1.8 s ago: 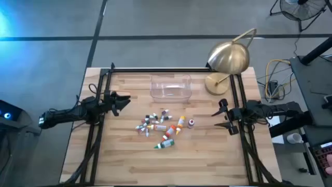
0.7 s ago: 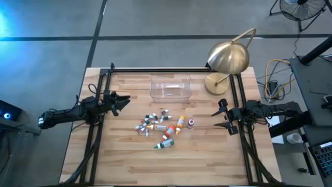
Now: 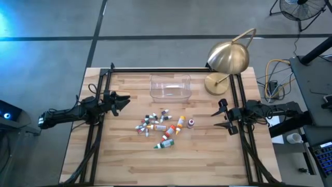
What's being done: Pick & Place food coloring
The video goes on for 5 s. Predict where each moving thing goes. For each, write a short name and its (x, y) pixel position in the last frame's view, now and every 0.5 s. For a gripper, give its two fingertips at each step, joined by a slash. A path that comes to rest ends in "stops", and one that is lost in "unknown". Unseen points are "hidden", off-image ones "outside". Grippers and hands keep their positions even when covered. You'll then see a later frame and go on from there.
robot's right gripper: (213, 125)/(211, 116) (213, 125)/(211, 116) (211, 114)/(210, 106) (213, 98)/(212, 98) (212, 100)/(209, 99) (201, 119)/(205, 117) (197, 124)/(201, 120) (199, 126)/(204, 121) (195, 126)/(201, 120) (189, 127)/(195, 120) (188, 125)/(194, 120)

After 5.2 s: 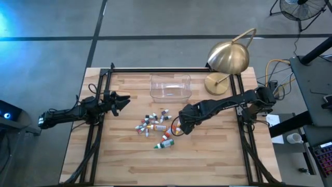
robot's right gripper: (189, 125)/(194, 120) (190, 124)/(193, 121) (191, 122)/(193, 120) (185, 93)/(188, 91) (184, 94)/(186, 92) (185, 97)/(188, 95) (186, 95)/(190, 91) (188, 111)/(189, 105) (186, 128)/(183, 123) (182, 133)/(177, 129) (180, 129)/(177, 126)

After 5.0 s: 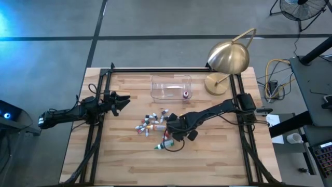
yellow food coloring bottle: (179, 123) hidden (178, 107) (184, 109) (189, 113) (190, 112) (189, 114) (189, 116) (189, 116) hidden hidden
robot's right gripper: (180, 130)/(177, 127) (179, 127)/(177, 124) (168, 108)/(170, 104) (182, 109)/(184, 107) (187, 110)/(190, 108) (187, 109)/(191, 107) (186, 112)/(190, 110) (184, 116)/(189, 112) (188, 119)/(194, 113) stops

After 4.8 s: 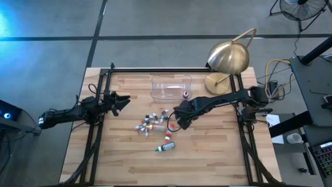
yellow food coloring bottle: hidden hidden hidden hidden hidden (182, 117) hidden (182, 116) (182, 113) (183, 115) (188, 126)
robot's right gripper: (187, 119)/(193, 114) (187, 118)/(192, 113) (187, 117)/(190, 114) (187, 114)/(190, 112) (187, 108)/(188, 106) (183, 109)/(184, 107) (179, 123)/(184, 117) (178, 121)/(184, 117) (182, 114)/(184, 113) (186, 119)/(189, 117) (189, 132)/(193, 128)

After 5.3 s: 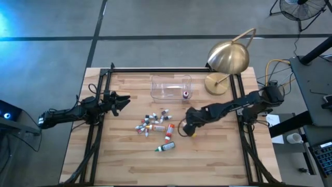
yellow food coloring bottle: (190, 130) (191, 130) (191, 130) (189, 125) (190, 113) (192, 111) (192, 113) (191, 113) (191, 113) hidden hidden
robot's right gripper: (186, 128)/(192, 122) (185, 128)/(191, 121) (183, 128)/(188, 123) (184, 122)/(186, 120) (185, 104)/(188, 102) (188, 108)/(192, 106) (188, 109)/(192, 107) (187, 113)/(193, 109) (189, 113)/(196, 109) (188, 116)/(196, 113) (187, 115)/(194, 110)

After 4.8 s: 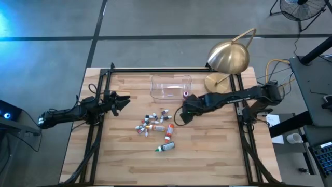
robot's right gripper: (187, 114)/(195, 109) (186, 116)/(193, 111) (190, 113)/(194, 109) (189, 112)/(193, 109) (189, 110)/(191, 108) (183, 86)/(186, 84) (182, 86)/(185, 84) (183, 86)/(187, 83) (180, 91)/(184, 85) (176, 126)/(171, 120) (171, 143)/(165, 138)

